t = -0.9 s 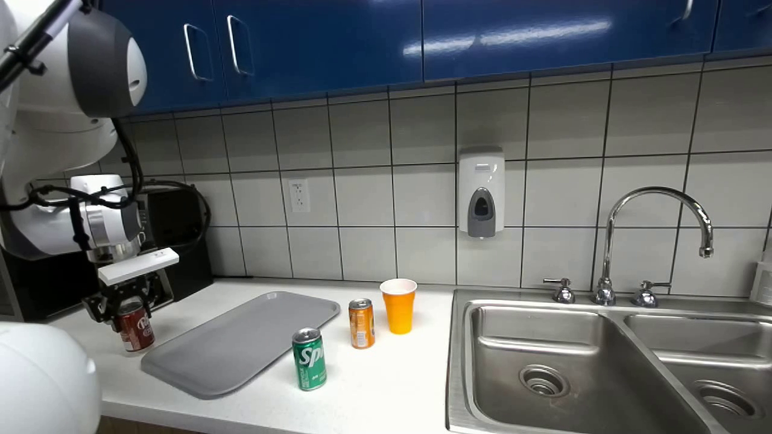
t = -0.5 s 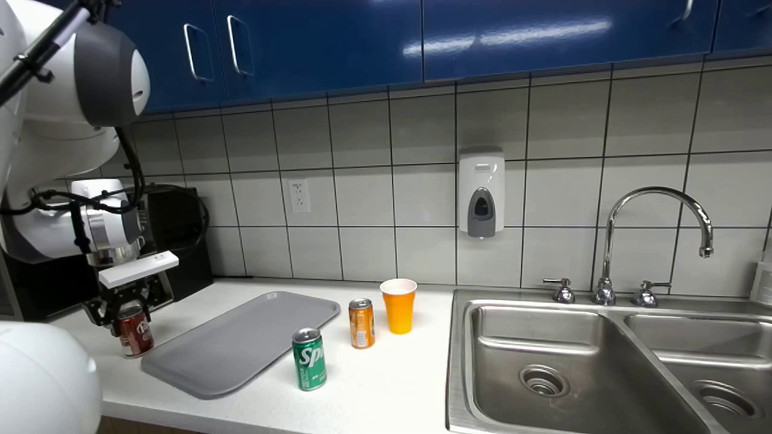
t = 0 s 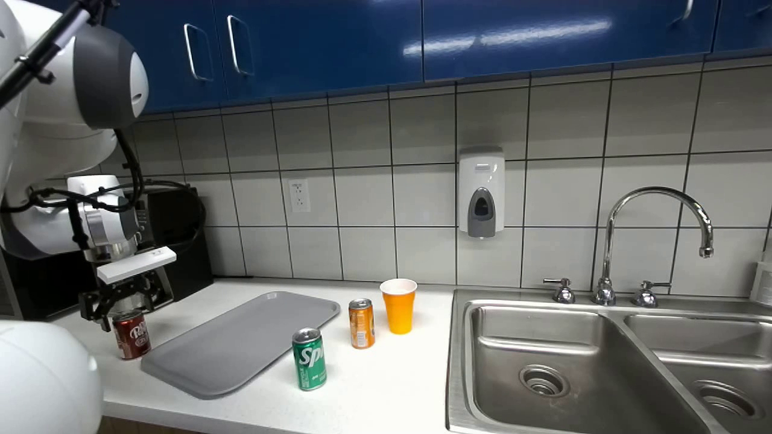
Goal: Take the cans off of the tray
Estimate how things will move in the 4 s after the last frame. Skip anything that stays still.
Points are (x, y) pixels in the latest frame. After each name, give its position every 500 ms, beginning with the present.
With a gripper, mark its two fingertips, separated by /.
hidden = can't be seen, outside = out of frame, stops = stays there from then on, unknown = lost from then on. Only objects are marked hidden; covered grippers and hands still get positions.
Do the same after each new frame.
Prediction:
gripper: (150, 309)/(111, 328) (156, 300)/(119, 319) (167, 289)/(132, 308) (161, 294)/(124, 313) (158, 288)/(120, 308) (162, 281)/(123, 301) (198, 279)/(159, 298) (230, 275)/(193, 293) (252, 270)/(216, 288)

